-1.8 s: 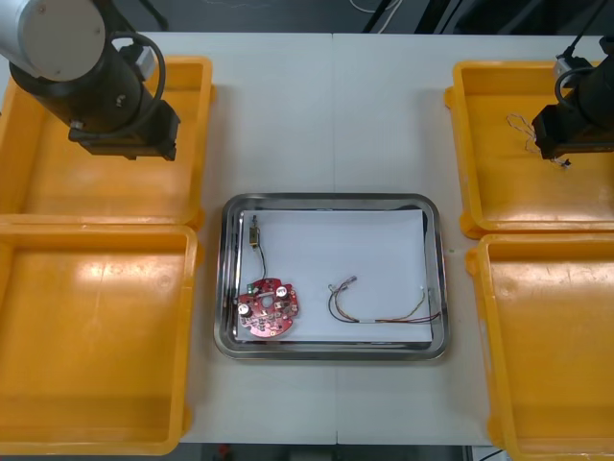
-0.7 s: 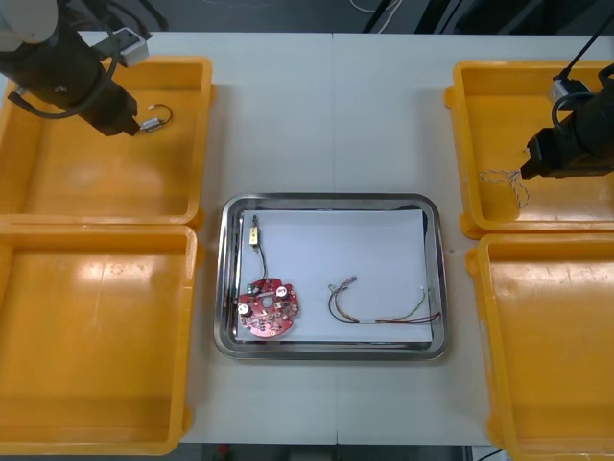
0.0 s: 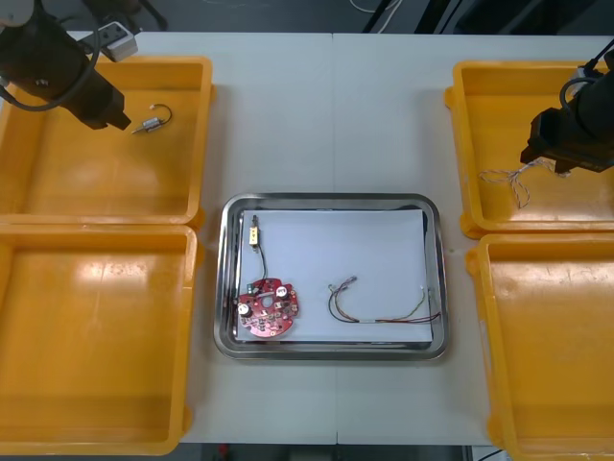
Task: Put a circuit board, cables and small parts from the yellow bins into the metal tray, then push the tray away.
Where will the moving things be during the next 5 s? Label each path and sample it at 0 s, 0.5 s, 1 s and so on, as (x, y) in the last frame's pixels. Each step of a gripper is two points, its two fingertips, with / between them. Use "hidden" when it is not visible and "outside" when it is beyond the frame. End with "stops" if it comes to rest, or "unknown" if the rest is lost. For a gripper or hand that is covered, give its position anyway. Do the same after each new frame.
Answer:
black and white twisted cable: (523, 175) (523, 175) (523, 175) (523, 175) (522, 175) (522, 175) (520, 171) (517, 165) (525, 154) (537, 141) (548, 128)
small silver part with black wire: (154, 120) (154, 120) (154, 120) (154, 120) (154, 121) (154, 122) (156, 124) (158, 127) (162, 140) (166, 154) (171, 169)
robot's left gripper: (129, 126)/(109, 110) (139, 120)/(119, 102) (158, 121)/(139, 104) (173, 123)/(153, 107) (169, 137)/(150, 120) (162, 133)/(157, 128) (158, 134)/(153, 129) (165, 134)/(160, 127) (159, 150)/(152, 145) (159, 167)/(151, 163) (178, 176)/(169, 173)
robot's right gripper: (522, 163)/(552, 171) (529, 145)/(557, 158) (521, 146)/(545, 164) (511, 158)/(531, 178) (508, 150)/(527, 170) (502, 159)/(520, 180) (502, 157)/(510, 169) (506, 162)/(506, 163) (517, 159)/(517, 159) (539, 134)/(540, 134) (545, 119)/(546, 119)

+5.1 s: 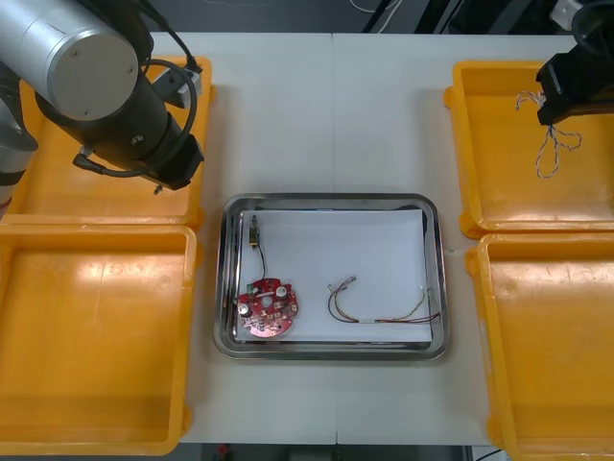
black and white twisted cable: (551, 126) (499, 149) (444, 183) (398, 221) (383, 238) (383, 247) stops
robot's left gripper: (179, 177)/(170, 174) (180, 177)/(171, 174) (179, 177)/(170, 173) (179, 177)/(170, 174) (180, 177)/(171, 174) (180, 177)/(171, 174) (181, 178)/(172, 175) (181, 178)/(172, 174) (215, 184)/(205, 181) (260, 213)/(250, 211) (289, 241)/(281, 239)
robot's right gripper: (542, 123)/(543, 123) (495, 150)/(495, 150) (437, 184)/(438, 184) (385, 221)/(385, 220) (382, 239)/(382, 239) (376, 249)/(376, 245) (374, 257)/(373, 229) (383, 249)/(382, 219) (446, 244)/(450, 211) (527, 233)/(551, 210) (610, 242)/outside

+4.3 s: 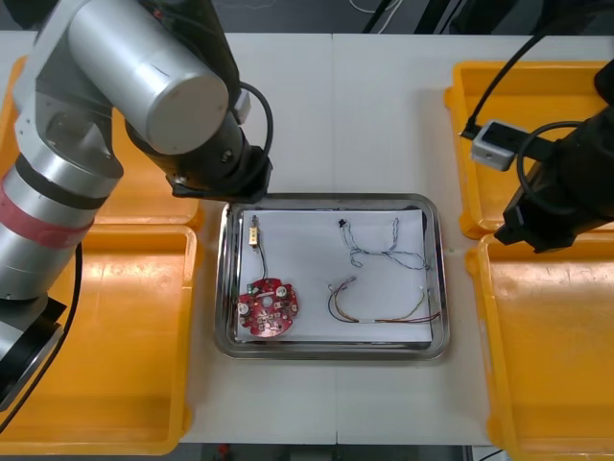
robot's left gripper: (241, 194)/(231, 194) (284, 231)/(275, 229) (295, 240)/(286, 238) (294, 246)/(285, 244) (299, 249)/(280, 244) (305, 249)/(276, 241) (295, 227)/(263, 224) (226, 200)/(192, 202) (175, 172)/(141, 175) (105, 206)/(70, 209) (59, 229)/(22, 225)
robot's right gripper: (498, 239)/(514, 210) (578, 230)/(611, 215) outside outside outside outside outside (590, 240)/outside (486, 255)/(511, 232) (426, 283)/(434, 246) (362, 326)/(360, 288)

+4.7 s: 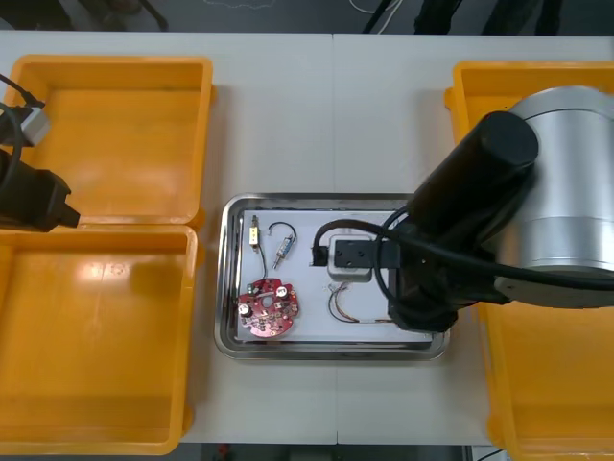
metal tray lined with paper: (332, 276) (332, 276) (332, 276) (332, 276) (332, 276) (332, 276) (331, 275) (327, 274) (322, 272) (321, 259) (323, 237)
red round circuit board: (267, 303) (267, 303) (267, 303) (267, 303) (267, 303) (267, 303) (266, 304) (263, 306) (259, 308) (259, 293) (261, 267)
multicoloured wire harness: (378, 306) (378, 306) (378, 306) (378, 306) (378, 306) (378, 306) (377, 306) (374, 303) (371, 301) (370, 287) (371, 265)
black and white twisted cable: hidden hidden hidden (381, 248) (381, 248) (381, 248) (380, 247) (375, 245) (369, 243) hidden hidden
small silver part with black wire: (283, 243) (283, 243) (283, 243) (283, 243) (283, 243) (283, 243) (282, 243) (277, 245) (272, 247) (272, 233) (277, 209)
robot's left gripper: (80, 219)/(45, 218) (55, 228)/(18, 224) (53, 241)/(16, 237) stops
robot's right gripper: (401, 305)/(402, 267) (348, 339)/(346, 302) (349, 358)/(344, 323) (342, 370)/(336, 335) (335, 371)/(330, 337) (337, 371)/(331, 338) (336, 366)/(332, 343) (332, 363)/(330, 351) (331, 362)/(329, 350) (331, 342)/(329, 331) (331, 317)/(330, 306)

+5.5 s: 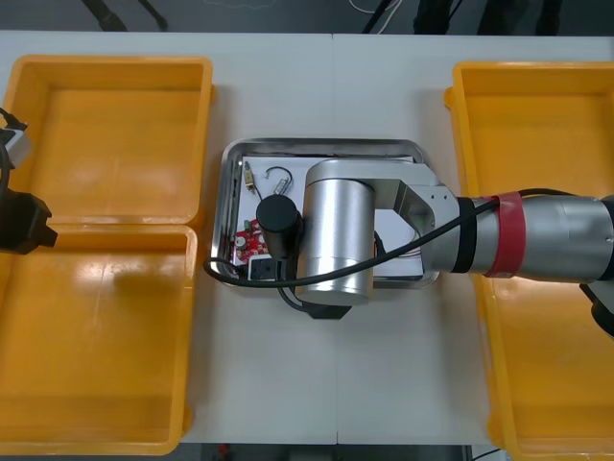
metal tray lined with paper: (324, 213) (323, 190) (321, 167) (320, 145) (322, 131) (326, 122) stops
red round circuit board: (262, 239) (260, 215) (258, 192) (259, 175) (263, 161) (268, 150) stops
multicoloured wire harness: (371, 242) (368, 220) (365, 197) (364, 171) (365, 156) (368, 150) stops
black and white twisted cable: hidden hidden (370, 157) hidden hidden hidden (373, 105) stops
small silver part with black wire: (281, 183) (279, 164) (277, 144) (273, 126) (276, 113) (283, 104) (286, 99) stops
robot's right gripper: (326, 289)/(326, 279) (325, 260)/(325, 250) (317, 241)/(317, 231) (318, 213)/(317, 204) (322, 196)/(322, 187) (325, 184)/(325, 176) (326, 189)/(327, 169) (336, 202)/(336, 174) (331, 210)/(329, 180) (383, 236)/(391, 204) (476, 246)/(505, 231)

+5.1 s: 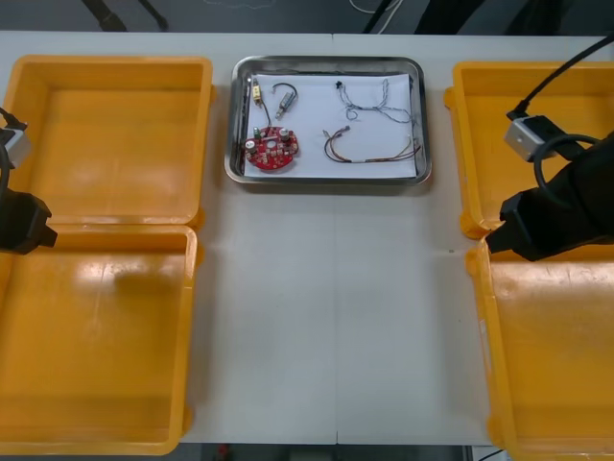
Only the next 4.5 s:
robot's right gripper: (491, 247)/(523, 237) (583, 254)/outside outside outside outside stops

